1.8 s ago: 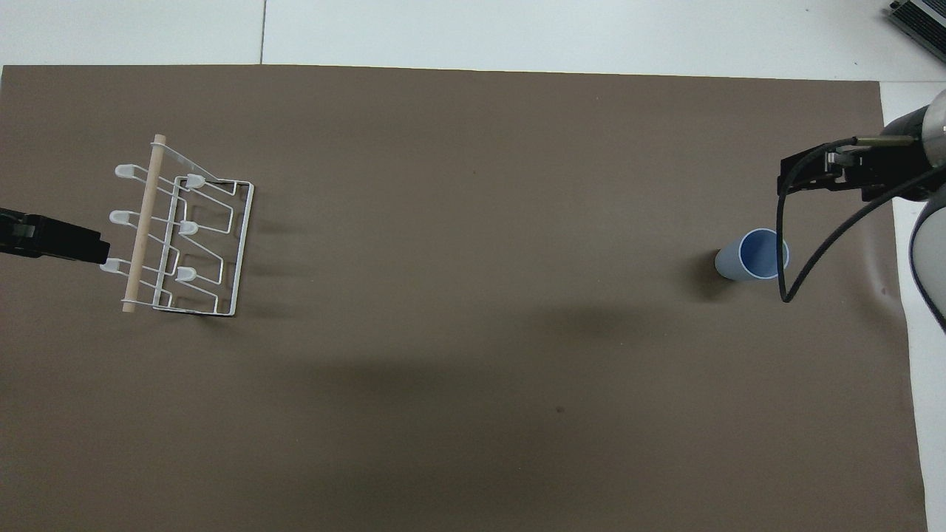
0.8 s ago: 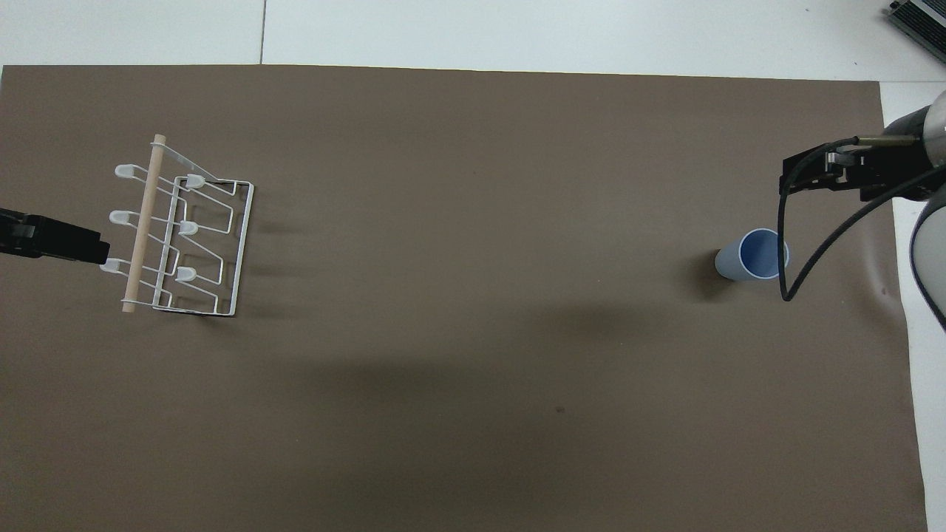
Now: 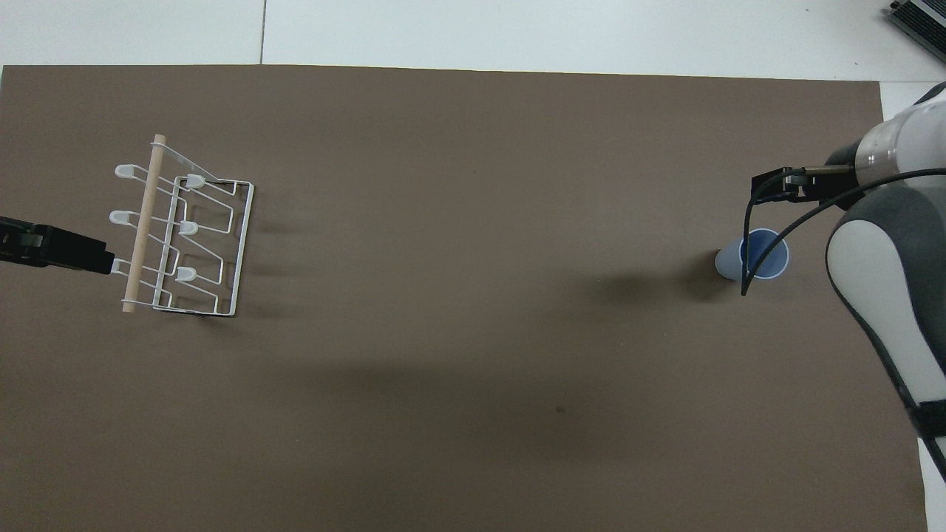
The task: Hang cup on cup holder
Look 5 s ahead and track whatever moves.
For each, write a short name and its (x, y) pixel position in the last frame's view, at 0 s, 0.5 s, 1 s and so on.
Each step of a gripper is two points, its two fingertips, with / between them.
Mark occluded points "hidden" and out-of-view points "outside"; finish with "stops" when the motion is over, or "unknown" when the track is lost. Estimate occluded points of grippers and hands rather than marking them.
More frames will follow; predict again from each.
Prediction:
blue plastic cup: (752, 256) (752, 256) (752, 256) (752, 256) (751, 255) (750, 254) (750, 255) (769, 239) (820, 192) (813, 179) (663, 178)
robot's left gripper: (98, 261)/(13, 250) (101, 272)/(17, 261) (106, 267)/(21, 256) (105, 266)/(21, 256) (107, 267)/(22, 257) (115, 268)/(31, 257) (115, 268)/(31, 257) (115, 268)/(31, 257) (114, 269)/(30, 257) (122, 274)/(39, 259) (139, 308)/(65, 279)
robot's right gripper: (820, 197)/(756, 196) (781, 227)/(729, 226) (763, 242)/(715, 241) (751, 255)/(706, 254) (747, 255)/(708, 255) (730, 256)/(722, 256) (729, 256)/(726, 256) (741, 250)/(738, 250) (803, 190)/(799, 190) (791, 183)/(787, 183) (639, 180)/(635, 181)

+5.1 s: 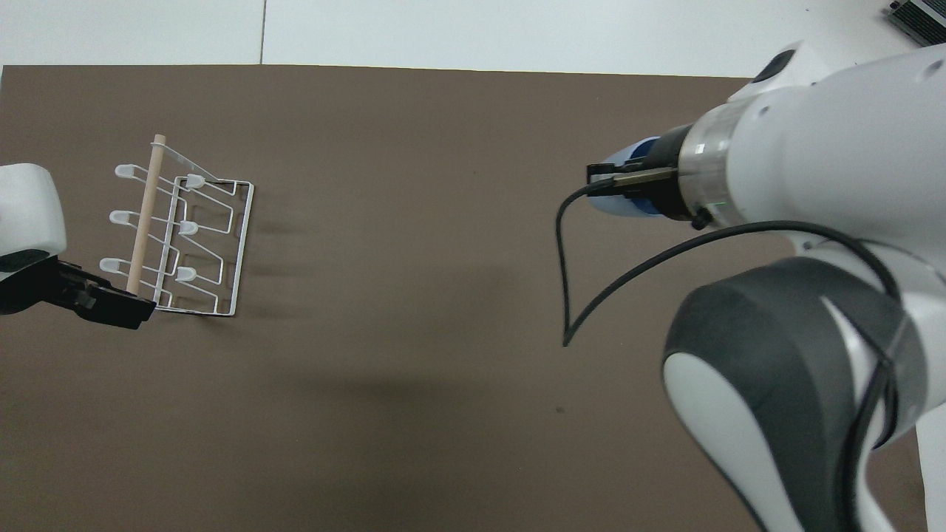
blue plastic cup: (639, 177) (376, 219) (307, 242) (279, 250) (281, 248) (282, 247) (284, 250) (287, 257) (287, 261) (286, 263) (274, 268)
robot's left gripper: (141, 307)/(70, 273) (221, 305)/(175, 245) (247, 330)/(230, 252) (218, 321)/(217, 239) (213, 302)/(210, 217) (211, 284)/(204, 197) (251, 294)/(250, 206) (279, 301)/(277, 212) (283, 294)/(280, 218) (284, 299)/(281, 228) (277, 307)/(274, 239)
robot's right gripper: (602, 182)/(598, 182) (317, 212)/(313, 211) (252, 233)/(247, 230) (255, 232)/(250, 229) (258, 228)/(254, 226) (259, 228)/(254, 226) (260, 231)/(256, 229) (258, 239)/(254, 236) (259, 242)/(255, 240) (266, 238)/(253, 231) (305, 247)/(230, 203)

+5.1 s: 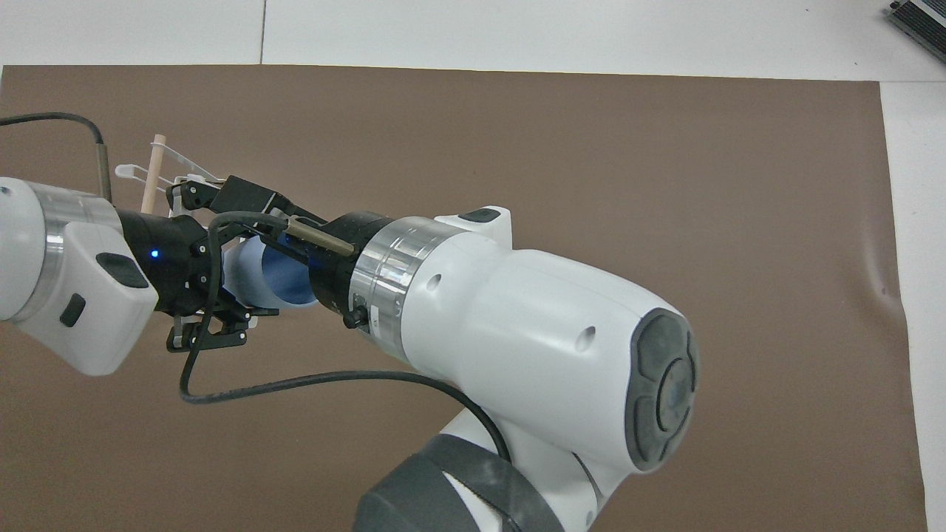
blue plastic cup: (272, 269) (217, 260) (143, 239) (89, 207) (84, 175) (120, 151) (148, 151) (136, 167) (139, 173) stops
robot's left gripper: (267, 305)/(264, 237) (195, 297)/(185, 232) (126, 279)/(119, 213) (26, 238)/(22, 165) (68, 217)/(68, 149) (111, 171)/(127, 113) (134, 174)/(158, 123) (124, 190)/(145, 140) (128, 195)/(147, 145) (124, 195)/(140, 144) (126, 197)/(138, 146)
robot's right gripper: (309, 249)/(228, 202) (291, 220)/(259, 206) (296, 207)/(296, 207) (424, 165)/(423, 165) (604, 151)/(603, 151) (681, 175)/(680, 175) (713, 193)/(712, 193) (761, 211)/(761, 211) (818, 241)/(817, 241) (836, 270)/(835, 270) (853, 273)/(845, 273)

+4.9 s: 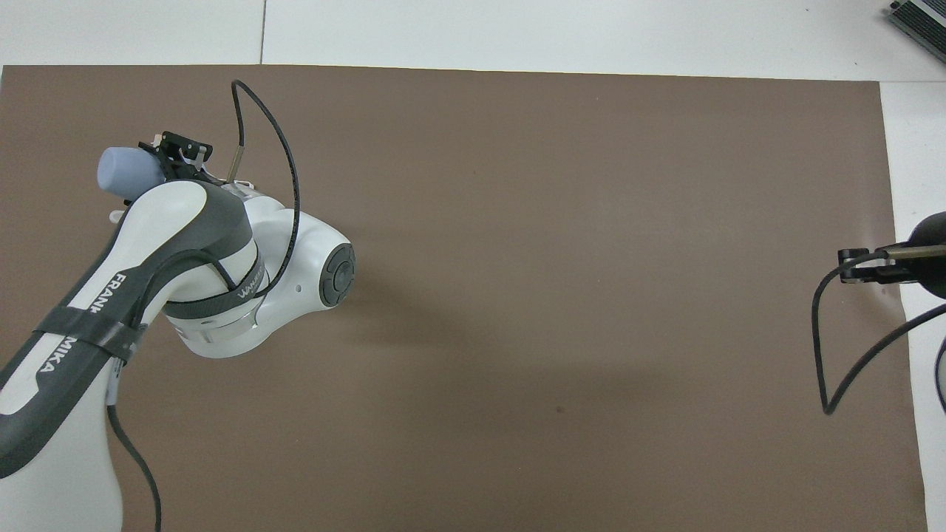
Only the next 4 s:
blue plastic cup: (132, 174) (136, 176) (220, 182) (217, 185) stops
robot's left gripper: (126, 196)/(138, 145) (127, 199)/(140, 144) (127, 205)/(140, 141) (130, 221)/(114, 152) (125, 235)/(77, 175) (136, 244)/(74, 201) (100, 232)/(26, 187) (128, 250)/(50, 226) (118, 248)/(39, 229)
robot's right gripper: (849, 273)/(848, 273) (865, 275)/(802, 275) (858, 269)/(781, 270) (814, 274)/(745, 274) (802, 281)/(736, 281) (805, 271)/(737, 272) (831, 258)/(758, 259) (856, 261)/(778, 263) (874, 293)/(791, 295)

